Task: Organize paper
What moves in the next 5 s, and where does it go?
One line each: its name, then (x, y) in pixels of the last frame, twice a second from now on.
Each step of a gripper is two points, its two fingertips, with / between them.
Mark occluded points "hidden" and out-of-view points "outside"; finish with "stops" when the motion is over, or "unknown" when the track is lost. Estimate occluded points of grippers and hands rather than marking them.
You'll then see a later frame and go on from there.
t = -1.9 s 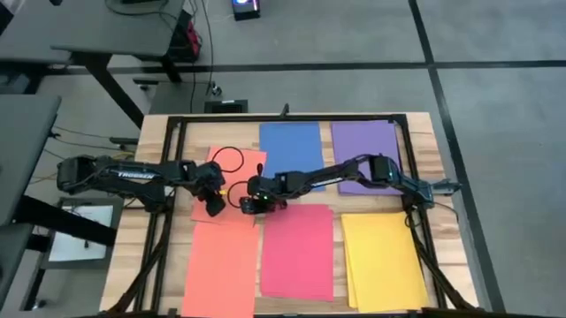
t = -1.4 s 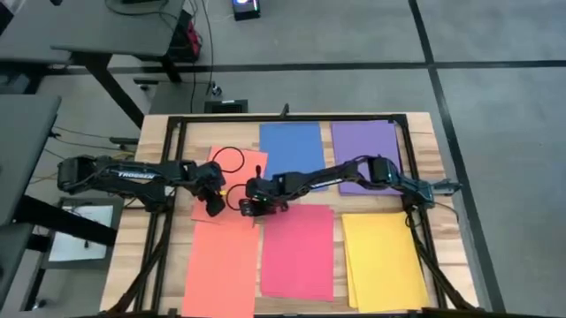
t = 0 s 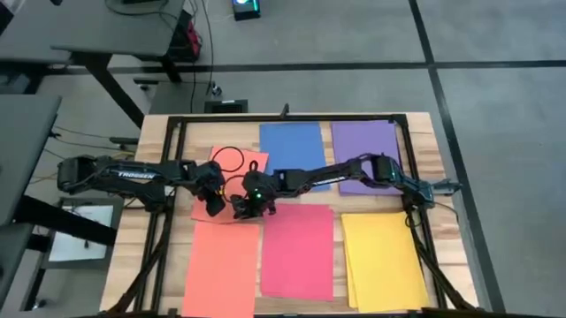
right gripper: (241, 212)/(235, 201) (241, 212)/(235, 201) (236, 223)/(229, 205) (241, 221)/(235, 206) (246, 219)/(240, 208) (249, 216)/(244, 208) (245, 211)/(241, 204) (241, 207)/(238, 199) (237, 206)/(234, 199) (244, 205)/(240, 198) (245, 206)/(241, 199)

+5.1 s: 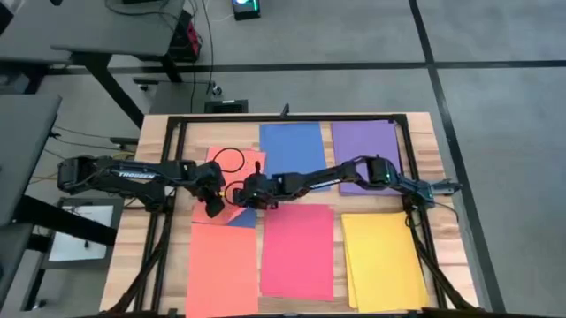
orange paper sheet: (228, 185) (229, 186) (228, 185) (226, 185) (223, 186) (214, 210) (203, 249) (220, 268) stops
left gripper: (218, 190)/(219, 187) (218, 190)/(219, 187) (218, 190)/(219, 187) (218, 190)/(219, 187) (217, 187)/(218, 185) (204, 180)/(205, 178) (183, 171)/(183, 169) (174, 168)/(174, 165) (175, 167)/(175, 164) (180, 166)/(180, 163) (188, 166)/(188, 163)
right gripper: (245, 207)/(241, 200) (249, 212)/(247, 206) (248, 207)/(245, 201) (248, 192)/(247, 188) (245, 190)/(244, 188) (238, 212)/(237, 210) (229, 248)/(229, 245) (246, 268)/(245, 265) (250, 268)/(248, 262) (252, 271)/(249, 261) (253, 273)/(249, 262)

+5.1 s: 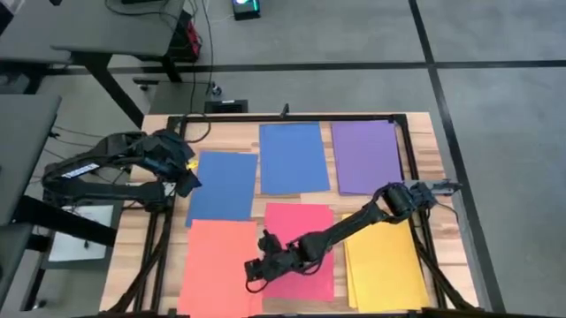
blue paper sheet: (222, 189) (222, 189) (222, 189) (220, 189) (221, 188) (235, 176) (266, 156) (293, 154) stops
left gripper: (189, 166)/(189, 163) (201, 176)/(201, 173) (212, 185)/(213, 183) (216, 187)/(217, 185) (218, 187)/(218, 185) (216, 185)/(217, 182) (213, 180)/(213, 177) (210, 178)/(211, 176) (210, 178)/(211, 176) (211, 179)/(212, 177) (209, 196)/(210, 194)
right gripper: (253, 274)/(249, 262) (253, 243)/(250, 231) (253, 211)/(250, 200) (241, 200)/(239, 191) (235, 196)/(234, 191) (248, 177)/(247, 174) (270, 149)/(270, 147) (291, 150)/(291, 147) (295, 153)/(296, 149) (295, 158)/(296, 149) (293, 183)/(293, 175)

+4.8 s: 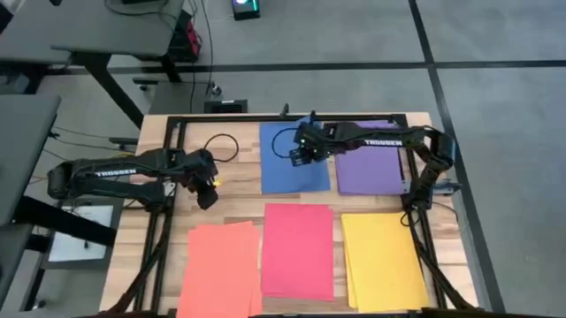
orange paper sheet: (218, 272) (218, 272) (218, 272) (218, 246) (218, 219) (216, 207) (214, 206) (213, 206) (214, 206) stops
orange paper stack: (225, 269) (225, 269) (225, 269) (223, 242) (222, 216) (220, 205) stops
left gripper: (211, 181)/(212, 178) (206, 219)/(208, 216) (219, 265)/(222, 263) (223, 238)/(225, 236) (226, 211)/(228, 209) (228, 198)/(230, 196) (227, 198)/(230, 196) (224, 211)/(227, 209) (225, 218)/(228, 216) (230, 219)/(233, 217) (231, 218)/(233, 217)
right gripper: (294, 162)/(294, 151) (293, 216)/(290, 210) (298, 225)/(295, 221) (298, 225)/(295, 221) (297, 225)/(295, 221) (291, 226)/(288, 222) (273, 229)/(270, 225) (258, 230)/(255, 225) stops

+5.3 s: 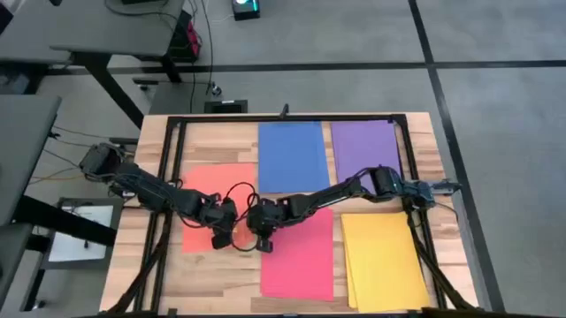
left gripper: (231, 218)/(233, 216) (231, 216)/(234, 214) (232, 211)/(234, 209) (235, 210)/(237, 208) (236, 208)/(238, 206) (240, 204)/(241, 202) (227, 195)/(228, 193) (219, 193)/(219, 190) (215, 196)/(216, 193) stops
right gripper: (254, 230)/(251, 225) (255, 219)/(253, 215) (256, 208)/(255, 203) (256, 208)/(255, 203) (256, 208)/(255, 203) (255, 204)/(253, 200) (291, 202)/(290, 199) (323, 199)/(322, 197) (336, 197)/(336, 195) (346, 197)/(346, 194) (350, 193)/(350, 190)

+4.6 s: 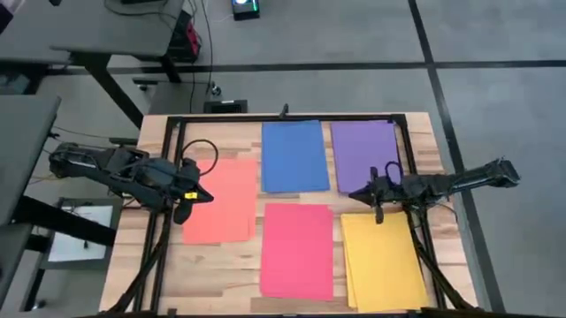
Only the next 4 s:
left gripper: (213, 200)/(214, 197) (213, 196)/(213, 193) (222, 211)/(222, 209) (222, 206)/(222, 204) (222, 202)/(222, 200) stops

